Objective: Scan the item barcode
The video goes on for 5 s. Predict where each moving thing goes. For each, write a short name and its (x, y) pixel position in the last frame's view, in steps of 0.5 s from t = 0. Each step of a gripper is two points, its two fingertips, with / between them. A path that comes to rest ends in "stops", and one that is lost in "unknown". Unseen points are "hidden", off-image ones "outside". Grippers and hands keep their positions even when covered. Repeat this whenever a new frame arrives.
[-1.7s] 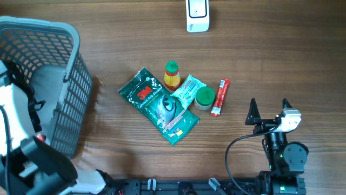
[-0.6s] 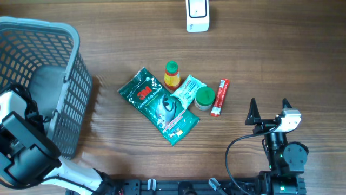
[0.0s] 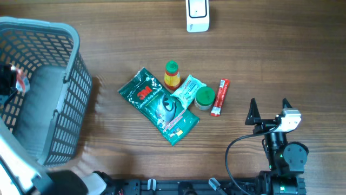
small pink packet: (21, 80) (98, 74) (175, 69) (233, 70) (239, 89) stops
robot's left gripper: (15, 73)/(15, 72) (115, 47)/(116, 47) (233, 46)/(234, 46) (233, 70)/(235, 71) (224, 69)/(245, 80) (198, 8)/(228, 29) outside (5, 52)/(77, 69) (18, 155)/(95, 165) outside (42, 188)/outside
robot's right gripper: (253, 99)/(282, 99) (253, 99)/(282, 99) (253, 99)/(282, 99) (253, 99)/(282, 99) (253, 99)/(282, 99) (253, 99)/(282, 99) (253, 99)/(282, 99) (253, 99)/(282, 99) (253, 99)/(280, 100) (231, 112)/(236, 111) (230, 109)/(239, 117)

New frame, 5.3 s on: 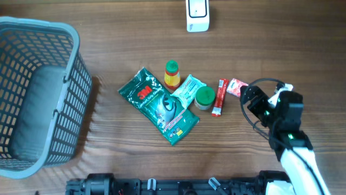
small pink packet: (238, 88) (238, 88) (234, 92) (225, 99) (212, 109) (205, 121) (206, 134) (208, 116) (208, 71) (208, 26) (197, 6)
robot's left gripper: (39, 187)/(97, 191) (64, 178)/(109, 188) (72, 180)/(113, 192) (78, 184)/outside stops
robot's right gripper: (243, 87)/(257, 101) (241, 85)/(250, 94) (239, 93)/(239, 93) (236, 95)/(236, 96) (221, 113)/(221, 113) (208, 128)/(208, 129) (215, 142)/(215, 143) (218, 131)/(218, 132) (235, 57)/(235, 57) (215, 24)/(216, 24) (201, 2)/(202, 2)

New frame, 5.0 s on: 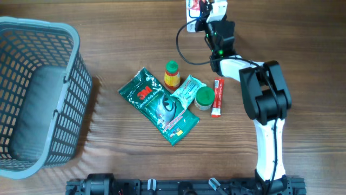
white jar with green lid: (204, 99) (204, 99) (204, 99) (204, 99) (204, 99) (204, 99) (206, 99) (209, 99) (212, 99) (224, 97) (223, 97)
red stick sachet: (217, 97) (217, 97) (217, 97) (217, 97) (217, 97) (217, 97) (218, 97) (220, 97) (223, 97) (230, 93) (230, 93)
robot's right gripper: (201, 1)/(202, 1) outside (330, 10)/(331, 10) outside outside (268, 56)/(269, 85) (199, 79)/(209, 105) (203, 89)/(208, 109) (207, 95)/(224, 97) (219, 79)/(247, 84) (221, 83)/(228, 106)

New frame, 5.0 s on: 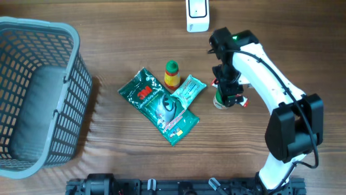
white jar with green lid: (223, 97) (224, 99) (222, 99) (222, 99) (222, 99) (222, 99) (220, 107) (203, 127) (190, 140) (203, 119) hidden
robot's right gripper: (221, 83)/(228, 106) (219, 93)/(227, 107) (208, 98)/(234, 103) (215, 85)/(241, 95) (211, 93)/(235, 102) (212, 97)/(231, 106) (212, 103)/(227, 110) (193, 127)/(211, 133) (178, 140)/(196, 144) (189, 114)/(208, 117) (207, 48)/(226, 54)

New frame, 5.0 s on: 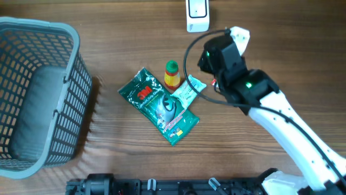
red stick sachet: (230, 93) (230, 93) (230, 93) (230, 93) (230, 93) (230, 93) (230, 93) (230, 93) (230, 93) (229, 95) (221, 95)
robot's right gripper: (207, 48)/(226, 54) (196, 8)/(213, 11) outside outside outside outside outside (263, 42)/(280, 63) (227, 82)/(242, 81) (230, 92)/(232, 92) (224, 91)/(225, 91)

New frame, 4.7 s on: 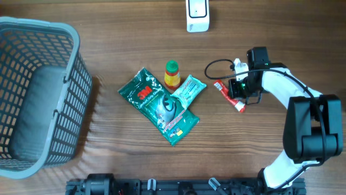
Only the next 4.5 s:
red stick sachet: (229, 96) (215, 95) (208, 99) (202, 105) (202, 105) (204, 108) (202, 110) (191, 128) (202, 75) (205, 35)
robot's right gripper: (228, 96)/(229, 96) (220, 89)/(220, 89) (202, 98)/(202, 98) (198, 106)/(207, 102) (198, 105)/(203, 102) (202, 112)/(202, 111) (198, 114)/(198, 114) (189, 135)/(189, 135) (204, 67)/(204, 67) (206, 29)/(207, 29)

